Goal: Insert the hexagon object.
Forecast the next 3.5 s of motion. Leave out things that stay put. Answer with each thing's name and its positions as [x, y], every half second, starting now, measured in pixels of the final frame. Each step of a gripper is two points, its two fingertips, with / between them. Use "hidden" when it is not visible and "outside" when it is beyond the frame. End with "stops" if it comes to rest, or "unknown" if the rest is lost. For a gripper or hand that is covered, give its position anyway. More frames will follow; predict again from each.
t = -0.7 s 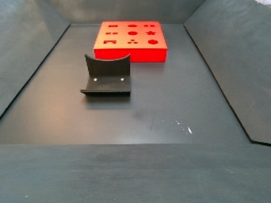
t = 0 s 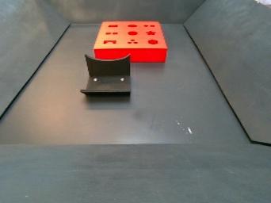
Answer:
brown hexagonal peg: hidden hidden [150, 6] [153, 13] [155, 20] [155, 24] [154, 28] [154, 31]
robot gripper: outside outside outside outside [149, 16]/[162, 16] [149, 20]/[162, 21] [149, 24]/[161, 25] [149, 27]/[160, 28]

